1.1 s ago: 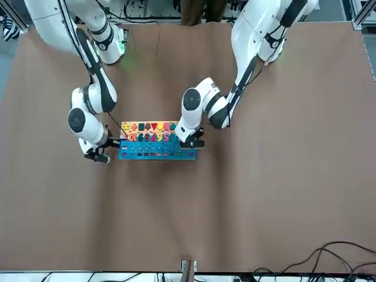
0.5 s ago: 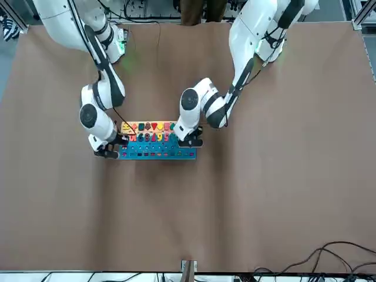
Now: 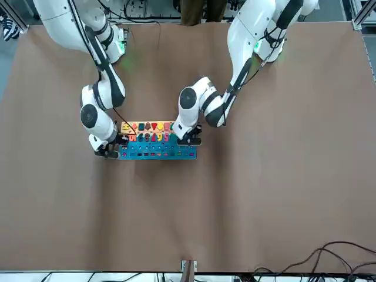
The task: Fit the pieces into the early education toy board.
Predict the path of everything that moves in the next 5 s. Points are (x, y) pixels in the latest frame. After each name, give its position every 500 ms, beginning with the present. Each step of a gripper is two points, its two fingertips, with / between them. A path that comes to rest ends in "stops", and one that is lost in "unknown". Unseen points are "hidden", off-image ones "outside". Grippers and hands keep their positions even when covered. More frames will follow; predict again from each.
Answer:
left gripper: (128, 138)/(126, 144) (129, 138)/(127, 144) (130, 138)/(128, 144) (130, 139)/(128, 145) (128, 140)/(127, 145) (129, 141)/(127, 146) (130, 141)/(128, 147) (131, 141)/(129, 147) (129, 139)/(128, 145) (115, 132)/(113, 139) (101, 125)/(99, 133)
right gripper: (199, 127)/(196, 134) (199, 127)/(196, 134) (200, 126)/(197, 134) (200, 126)/(197, 134) (200, 126)/(197, 134) (200, 127)/(197, 134) (200, 128)/(197, 135) (200, 128)/(198, 135) (201, 130)/(198, 137) (202, 137)/(199, 143) (202, 144)/(199, 149)

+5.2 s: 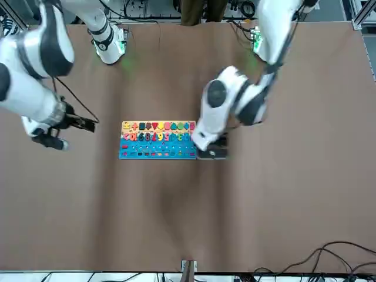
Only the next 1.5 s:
left gripper: (95, 123)/(93, 131) (63, 107)/(63, 118) (34, 103)/(32, 110) (31, 110)/(29, 117)
right gripper: (203, 147)/(200, 152) (257, 147)/(260, 155) (290, 99)/(292, 106) (301, 97)/(303, 103)

